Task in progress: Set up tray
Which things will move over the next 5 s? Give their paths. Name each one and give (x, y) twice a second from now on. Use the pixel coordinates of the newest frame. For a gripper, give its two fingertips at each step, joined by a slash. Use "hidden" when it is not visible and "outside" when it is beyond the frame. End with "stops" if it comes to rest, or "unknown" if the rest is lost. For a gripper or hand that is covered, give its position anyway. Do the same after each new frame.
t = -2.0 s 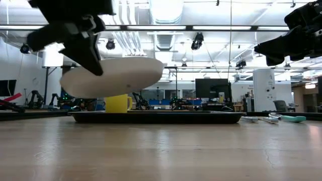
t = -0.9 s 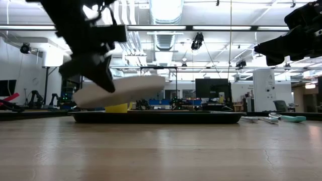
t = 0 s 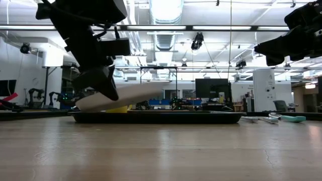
white plate: (120, 98) (122, 99) (123, 102) (121, 102) (120, 104) (122, 112) stops
robot's left gripper: (117, 98)/(117, 98) (117, 101)/(117, 101) (119, 103)/(119, 103) (121, 103)/(121, 103) (117, 107)/(117, 107) (118, 104)/(117, 107) (125, 86)/(124, 87) (117, 72)/(115, 71) (91, 68)/(86, 64) (26, 43)/(8, 29) outside

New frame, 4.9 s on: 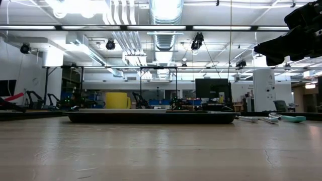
white bowl: hidden hidden hidden hidden hidden hidden hidden hidden hidden (120, 69) (121, 80)
robot's left gripper: outside outside outside outside outside outside outside outside (54, 57)/(54, 57) (118, 68)/(118, 68) (112, 79)/(112, 79)

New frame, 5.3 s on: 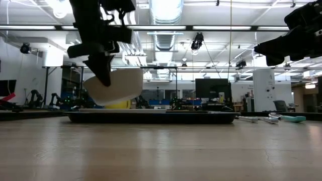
white bowl: (114, 87) (119, 94) (119, 95) (119, 96) (120, 97) (120, 101) stops
robot's left gripper: (110, 85)/(110, 85) (115, 93)/(115, 93) (117, 95)/(117, 95) (116, 97)/(116, 97) (116, 97)/(116, 97) (116, 97)/(115, 99) (123, 96)/(122, 97) (135, 83)/(135, 84) (144, 77)/(144, 77) (136, 58)/(133, 57) (129, 3)/outside

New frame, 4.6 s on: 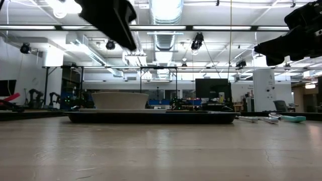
robot's left gripper: (133, 48)/(130, 46) (129, 3)/outside outside outside outside outside outside outside outside outside outside

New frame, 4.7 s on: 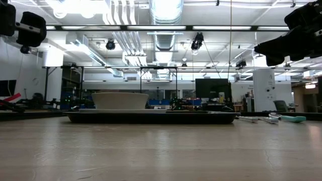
robot's right gripper: (257, 48)/(254, 50) (257, 47)/(254, 49) (258, 16)/(255, 20) outside outside outside/(292, 5) outside/(321, 10) outside/(321, 34) outside outside outside

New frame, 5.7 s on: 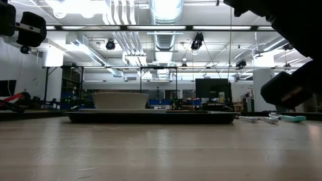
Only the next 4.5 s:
folded grey napkin: hidden hidden hidden hidden (318, 126) (289, 110) (240, 82) (192, 54) (175, 47) (180, 52)
robot's right gripper: outside outside outside outside outside (306, 99)/(306, 99) (212, 78)/(212, 78) (174, 25)/(174, 25) (176, 25)/(176, 25) (184, 30)/(184, 30)

